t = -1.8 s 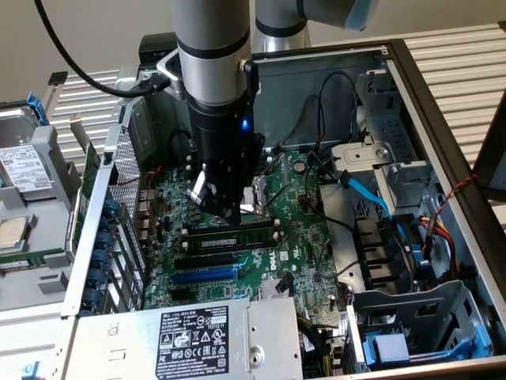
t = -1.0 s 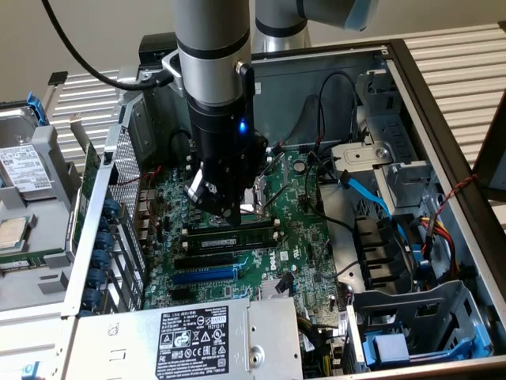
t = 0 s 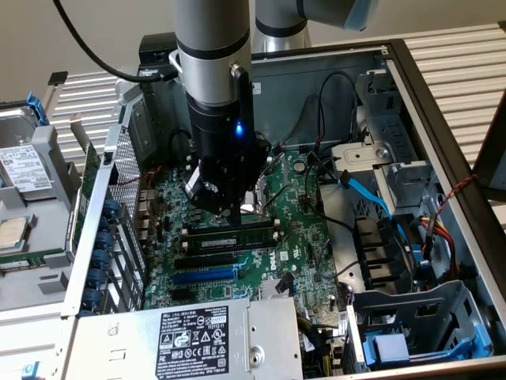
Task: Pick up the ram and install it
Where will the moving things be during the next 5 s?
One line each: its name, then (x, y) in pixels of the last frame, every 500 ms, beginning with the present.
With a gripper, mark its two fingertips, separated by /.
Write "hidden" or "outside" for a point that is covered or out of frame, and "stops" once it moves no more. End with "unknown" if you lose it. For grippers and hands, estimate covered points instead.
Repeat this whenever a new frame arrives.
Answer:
black robot gripper: (232, 226)/(237, 225) (232, 227)/(237, 225) (232, 227)/(238, 226) (232, 227)/(238, 226) (232, 227)/(238, 226) (232, 227)/(237, 226) (231, 227)/(236, 226) (230, 227)/(235, 226) (229, 227)/(234, 226) (226, 227)/(231, 226) (217, 229)/(223, 228)

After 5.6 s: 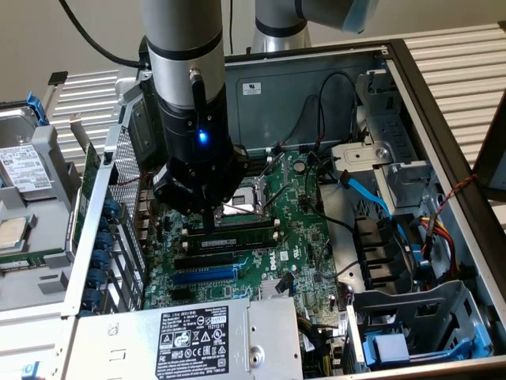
black robot gripper: (206, 232)/(212, 231) (205, 234)/(210, 233) (203, 235)/(209, 234) (201, 237)/(207, 236) (200, 239)/(205, 238) (199, 240)/(205, 239) (199, 241)/(204, 240) (198, 236)/(203, 236) (199, 230)/(204, 229) (208, 225)/(214, 224) (220, 220)/(225, 219)

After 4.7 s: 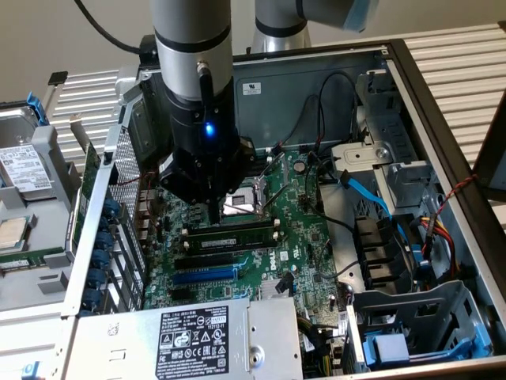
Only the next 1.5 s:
black robot gripper: (212, 222)/(217, 222) (225, 218)/(230, 217) (235, 215)/(241, 214) (244, 214)/(249, 213)

